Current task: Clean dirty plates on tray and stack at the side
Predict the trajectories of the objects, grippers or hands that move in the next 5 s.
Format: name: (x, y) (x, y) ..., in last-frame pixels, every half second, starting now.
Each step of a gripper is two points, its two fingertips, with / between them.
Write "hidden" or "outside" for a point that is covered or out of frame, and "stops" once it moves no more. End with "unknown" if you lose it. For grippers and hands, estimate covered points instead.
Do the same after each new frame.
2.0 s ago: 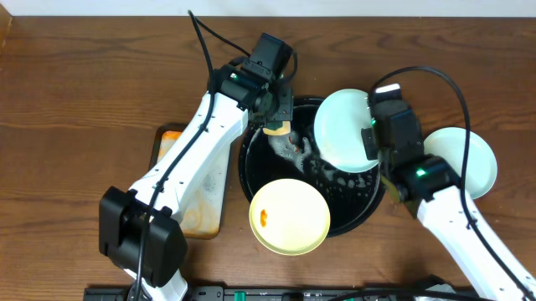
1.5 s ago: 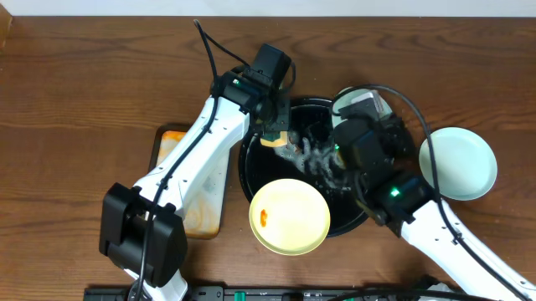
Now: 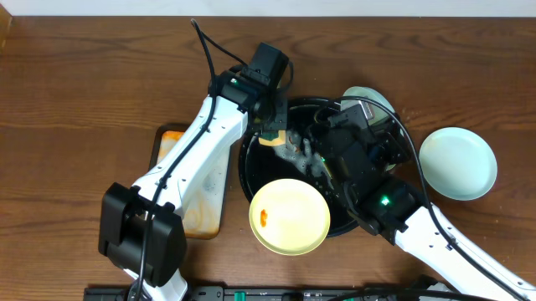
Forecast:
pale green plate: (369, 125) (369, 125) (369, 125) (367, 126) (361, 128) (359, 128) (358, 128) (358, 128) (366, 128) (404, 130) (432, 147)
yellow and green sponge: (272, 135) (244, 144) (215, 153) (191, 161) (183, 165) (187, 178) stops
robot's left gripper: (272, 120)/(274, 120) (272, 120)/(274, 120) (230, 135)/(233, 134) (186, 157)/(188, 157) (177, 153)/(179, 152) (182, 173)/(184, 173) stops
robot's right gripper: (394, 117)/(394, 117) (394, 117)/(394, 117) (395, 117)/(395, 117) (396, 117)/(396, 117) (390, 119)/(390, 119) (388, 119)/(388, 119) (388, 119)/(388, 119) (388, 119)/(388, 119) (388, 119)/(388, 119) (464, 138)/(464, 138) (500, 181)/(501, 182)

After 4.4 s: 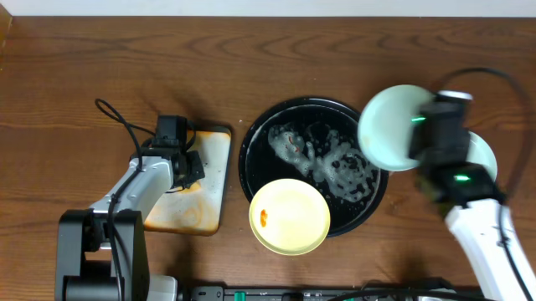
pale green plate: (399, 127) (426, 143) (453, 160) (461, 163) stops
yellow plate: (290, 217) (290, 217) (290, 217) (290, 217) (290, 217) (300, 201) (311, 179) (318, 162) (317, 170) stops
yellow and green sponge: (188, 181) (188, 181) (188, 181) (188, 181) (188, 181) (188, 181) (189, 180) (191, 176) (194, 172) (195, 171) (199, 166)
rectangular pan of soapy water: (184, 178) (184, 178) (184, 178) (184, 178) (184, 178) (184, 178) (185, 177) (187, 172) (189, 169) (191, 167) (196, 183)
robot's left gripper: (186, 174)/(188, 174) (186, 174)/(188, 174) (186, 174)/(188, 174) (186, 174)/(188, 174) (186, 174)/(188, 174) (186, 174)/(188, 173) (186, 174)/(188, 173) (190, 167)/(192, 166) (192, 166)/(194, 165) (194, 164)/(196, 164) (197, 161)/(199, 160)
robot's right gripper: (443, 130)/(443, 130) (500, 179)/(500, 179) (486, 147)/(497, 158) (350, 173)/(363, 170) (320, 202)/(332, 196) (325, 196)/(325, 196) (352, 156)/(352, 156) stops

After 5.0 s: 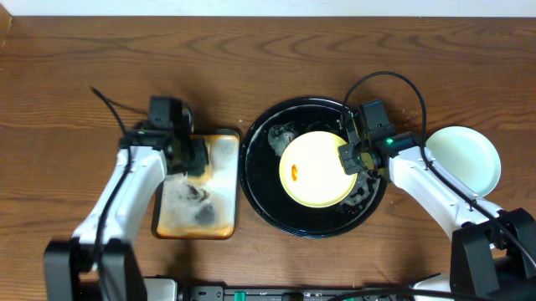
yellow and green sponge: (199, 166) (258, 140) (305, 158) (312, 168) (311, 168) (311, 167) (296, 171) (274, 171) (234, 164) (191, 154) (195, 177)
robot's left gripper: (197, 161)/(199, 160) (247, 127)/(248, 126) (309, 158)/(311, 158) (310, 171)/(312, 170) (308, 169)/(309, 168) (308, 168)/(310, 167) (296, 169)/(298, 168) (272, 163)/(274, 163) (241, 150)/(243, 150) (186, 145)/(188, 145) (180, 175)/(205, 167)
robot's right gripper: (352, 154)/(352, 154) (352, 154)/(352, 154) (352, 154)/(352, 154) (353, 155)/(353, 155) (349, 157)/(351, 157) (348, 158)/(348, 158) (348, 157)/(348, 157) (347, 158)/(347, 158) (347, 158)/(347, 158) (354, 141)/(354, 141) (349, 164)/(358, 162)

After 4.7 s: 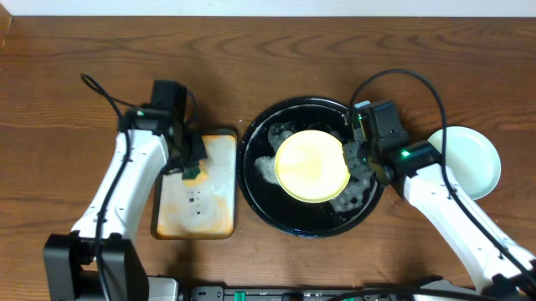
yellow plate: (312, 166) (312, 166) (312, 166) (312, 166) (312, 166) (314, 165) (315, 165) (315, 165) (318, 161) (323, 154) (334, 148)
yellow and green sponge: (193, 171) (196, 179) (199, 187) stops
robot's left gripper: (190, 164)/(192, 163) (178, 176)/(207, 166) stops
robot's right gripper: (352, 149)/(358, 147) (346, 163)/(354, 161) (353, 155)/(353, 155) (349, 141)/(366, 136) (347, 160)/(350, 160) (355, 148)/(355, 148) (354, 144)/(364, 141) (348, 157)/(356, 156) (347, 155)/(347, 155) (357, 132)/(357, 132) (364, 129)/(364, 129)

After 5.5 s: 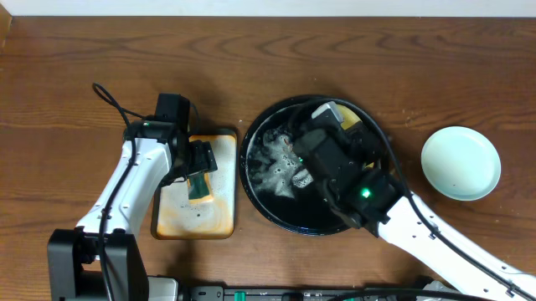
yellow plate: (348, 138) (340, 133) (346, 132) (348, 131) (348, 131) (348, 131) (348, 131) (349, 131) (348, 130) (362, 130) (405, 143)
robot's right gripper: (360, 124)/(360, 124) (353, 115)/(353, 115) (358, 114)/(358, 114) (358, 114)/(358, 114) (358, 114)/(358, 114) (358, 114)/(358, 114) (358, 114)/(358, 114) (359, 114)/(359, 114) (359, 113)/(359, 113) (383, 106)/(383, 106) (456, 124)/(456, 124)

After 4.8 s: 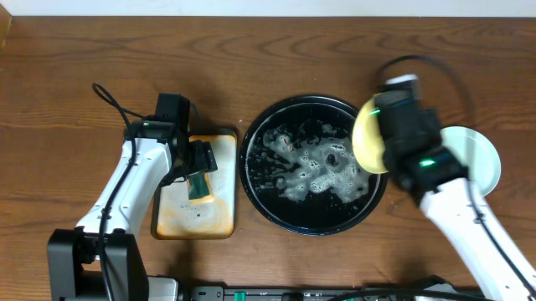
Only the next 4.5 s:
yellow plate: (379, 134) (445, 157) (462, 162) stops
robot's right gripper: (423, 114)/(423, 114) (500, 144)/(500, 144) (475, 135)/(476, 136) (392, 121)/(396, 119) (398, 99)/(397, 106) (401, 95)/(401, 95) (404, 81)/(404, 81) (366, 128)/(371, 85) (367, 106)/(384, 67) (368, 124)/(418, 108)

